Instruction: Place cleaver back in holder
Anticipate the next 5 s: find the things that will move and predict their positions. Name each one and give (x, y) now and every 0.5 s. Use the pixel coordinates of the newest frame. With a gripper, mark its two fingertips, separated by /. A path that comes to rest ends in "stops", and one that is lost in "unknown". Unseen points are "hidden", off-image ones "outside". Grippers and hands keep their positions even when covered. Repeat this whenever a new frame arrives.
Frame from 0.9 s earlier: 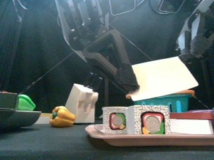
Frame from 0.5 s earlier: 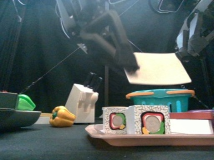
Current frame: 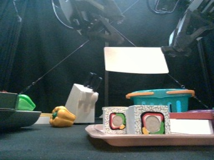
toy cleaver with black handle: (140, 59) (122, 55) (107, 49) (105, 45) (102, 55) (93, 58) (93, 69) (94, 72) (94, 73) (94, 73) (92, 74)
left gripper: (124, 18)/(123, 41) (78, 1)/(89, 15) (62, 12)/(68, 23) (53, 16)/(62, 27) (43, 13)/(55, 27) (43, 23)/(54, 35) (43, 27)/(53, 40) (44, 30)/(54, 42) (44, 32)/(54, 44) (45, 33)/(54, 45) (45, 34)/(54, 45)
right gripper: (168, 49)/(166, 52) (147, 46)/(145, 49) (130, 42)/(128, 45) (124, 37)/(123, 39) (118, 42)/(120, 43) (107, 45)/(109, 46) (105, 54)/(107, 55) (105, 57)/(108, 58) (105, 58)/(108, 59) (105, 59)/(108, 60) (103, 58)/(106, 60)

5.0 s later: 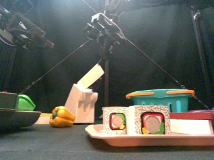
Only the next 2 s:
toy cleaver with black handle: (92, 74) (91, 76) (88, 76) (84, 80) (76, 88)
beige knife block: (81, 104) (80, 104) (78, 104) (76, 104) (75, 104)
right gripper: (103, 58)/(106, 60) (100, 59)/(103, 60) (95, 60)/(98, 61) (90, 59)/(96, 62) (85, 57)/(95, 63)

